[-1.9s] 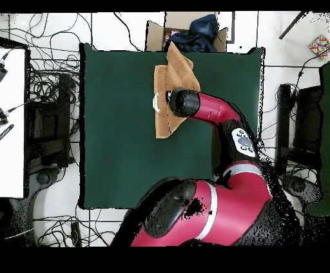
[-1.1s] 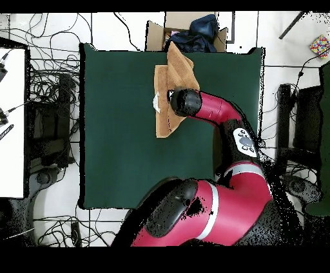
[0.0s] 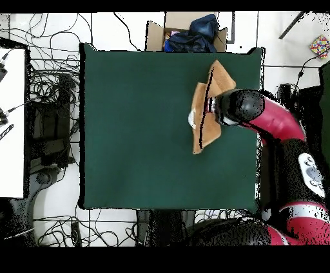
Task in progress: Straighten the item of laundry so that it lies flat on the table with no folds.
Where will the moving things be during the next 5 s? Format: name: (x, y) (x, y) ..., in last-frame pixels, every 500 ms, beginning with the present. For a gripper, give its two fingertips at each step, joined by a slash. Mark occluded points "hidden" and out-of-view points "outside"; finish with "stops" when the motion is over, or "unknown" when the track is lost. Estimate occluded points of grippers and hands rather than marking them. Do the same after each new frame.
tan towel: (210, 106) (241, 119) (265, 127) (257, 140) (245, 152) (234, 162) (238, 166) (241, 169) (262, 185) (274, 169) (272, 162)
gripper: (215, 107)/(216, 107) (244, 114)/(245, 114) (272, 125)/(273, 125) (267, 142)/(267, 142) (245, 153)/(245, 153) (236, 163)/(236, 163) (241, 168)/(241, 168) (247, 172)/(247, 172) (270, 182)/(270, 182) (282, 167)/(282, 167) (276, 163)/(277, 163)

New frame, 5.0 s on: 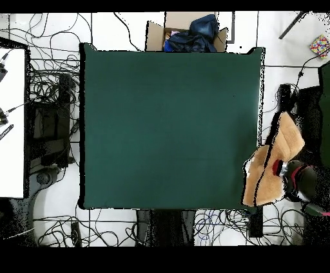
tan towel: (272, 162) (256, 169) (242, 166) (218, 159) (203, 158) (201, 158) (202, 157) (204, 157) (207, 156) stops
gripper: (275, 164)/(275, 164) (256, 174)/(257, 175) (232, 166)/(232, 166) (199, 157)/(199, 157) (183, 159)/(183, 159) (183, 158)/(184, 157) (180, 158)/(188, 156) (188, 156)/(197, 154) (205, 151)/(214, 150) (217, 142)/(226, 141) (224, 139)/(233, 138)

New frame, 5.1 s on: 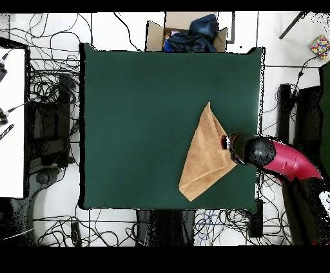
gripper: (224, 140)/(233, 139) (232, 143)/(241, 143) (232, 146)/(241, 146) (226, 150)/(235, 150) (222, 151)/(231, 151) (221, 152)/(230, 151) (216, 153)/(224, 152) (213, 152)/(221, 151) (213, 152)/(221, 151) (216, 152)/(217, 152) (217, 152)/(217, 152)

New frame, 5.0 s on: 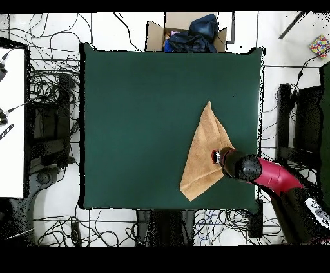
tan towel: (207, 155) (207, 155) (213, 156) (233, 157) (242, 155) (241, 154) (226, 159) (216, 161) (208, 154) (198, 152) (192, 152)
gripper: (217, 152)/(217, 152) (217, 152)/(217, 152) (226, 155)/(226, 155) (243, 159)/(243, 159) (250, 157)/(250, 157) (249, 155)/(249, 155) (231, 162)/(231, 162) (218, 165)/(218, 165) (210, 158)/(210, 158) (197, 151)/(197, 151) (189, 154)/(189, 154)

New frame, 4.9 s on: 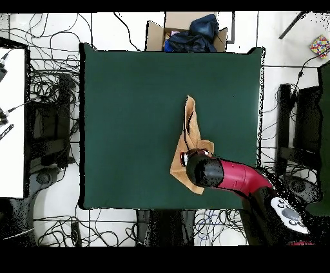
tan towel: (192, 152) (189, 152) (190, 152) (191, 152) (192, 152) (193, 152) (193, 152) (194, 152) (196, 151) (198, 149) (200, 148)
gripper: (190, 153)/(190, 153) (189, 157)/(189, 157) (190, 157)/(190, 157) (193, 156)/(193, 156) (189, 156)/(198, 155) (191, 158)/(200, 156) (192, 157)/(201, 156) (196, 154)/(205, 152) (206, 146)/(215, 145) (215, 144)/(224, 143) (217, 142)/(226, 142)

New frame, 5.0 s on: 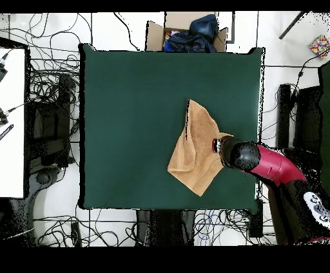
gripper: (216, 142)/(225, 142) (219, 142)/(228, 141) (212, 143)/(221, 142) (201, 149)/(210, 147) (197, 152)/(206, 151) (189, 151)/(198, 150) (189, 152)/(198, 150) (190, 152)/(198, 151) (191, 154)/(200, 152) (192, 154)/(200, 153) (188, 157)/(196, 155)

